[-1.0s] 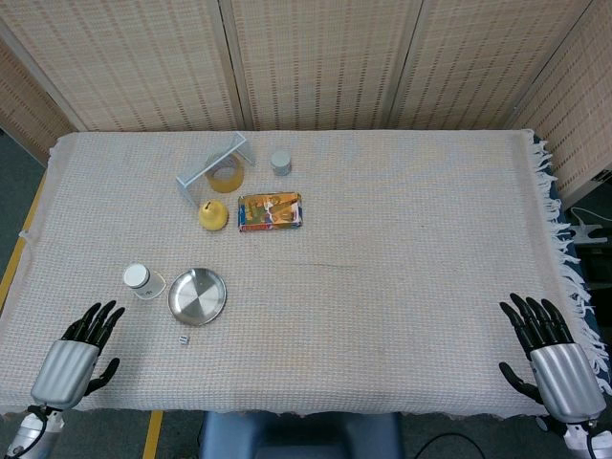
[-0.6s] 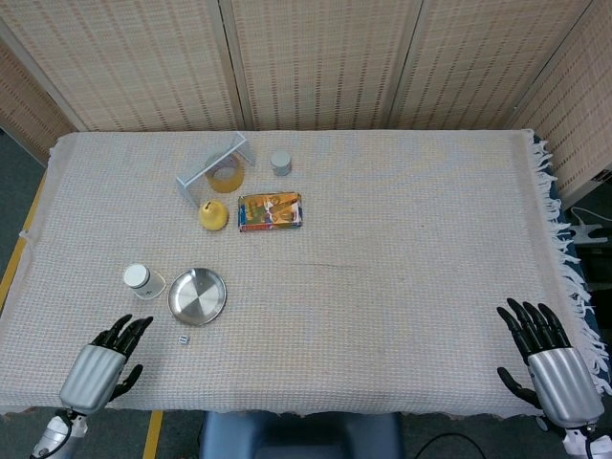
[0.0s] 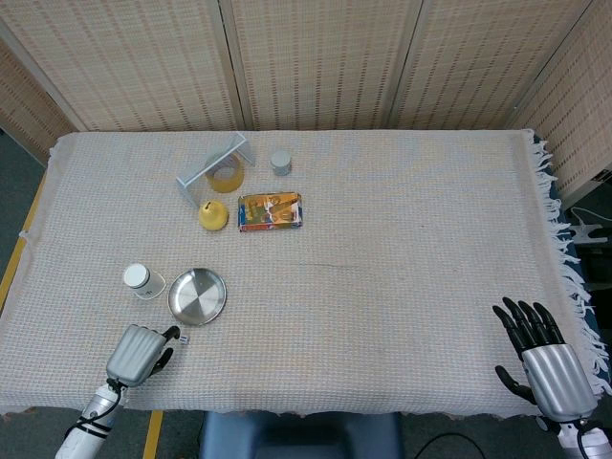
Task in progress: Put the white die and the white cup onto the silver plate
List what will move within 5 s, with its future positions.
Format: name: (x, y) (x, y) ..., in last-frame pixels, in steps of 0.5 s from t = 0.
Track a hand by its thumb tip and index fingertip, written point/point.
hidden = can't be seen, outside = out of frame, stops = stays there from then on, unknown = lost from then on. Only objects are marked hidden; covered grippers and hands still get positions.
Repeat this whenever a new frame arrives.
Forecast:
white die: (184, 339) (184, 339) (184, 339) (183, 336) (191, 310) (197, 301) stops
left robot hand: (171, 349)/(178, 334) (179, 346)/(186, 329) (182, 344)/(188, 330) (182, 342)/(188, 327) (190, 317)/(195, 301) (194, 306)/(200, 283) (181, 307)/(191, 272) (146, 305)/(153, 258) (138, 294)/(145, 255) (135, 293)/(142, 259) (136, 292)/(142, 262)

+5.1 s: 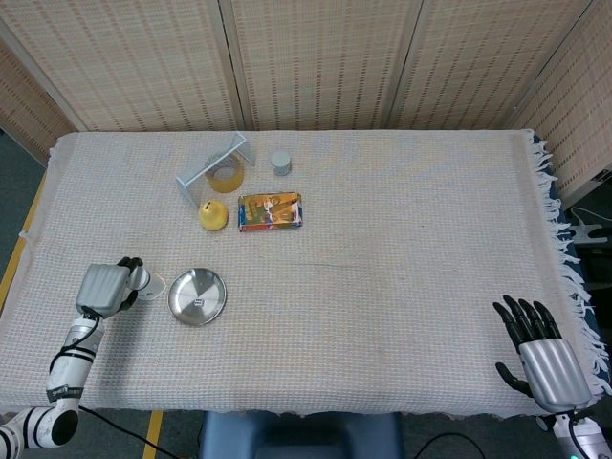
white cup: (146, 282) (149, 280) (174, 290) (192, 298) (188, 289) (191, 296) (185, 287) (186, 298) (180, 288) (181, 289) (168, 284)
silver plate: (197, 296) (197, 296) (197, 296) (197, 296) (196, 296) (193, 295) (193, 295) (188, 294) stops
left robot hand: (136, 292)/(142, 263) (139, 290)/(144, 261) (161, 299)/(168, 270) (181, 308)/(190, 278) (176, 298)/(185, 268) (182, 306)/(190, 276) (173, 297)/(182, 266) (178, 308)/(185, 277) (169, 297)/(177, 267) (171, 298)/(178, 268) (157, 294)/(164, 265)

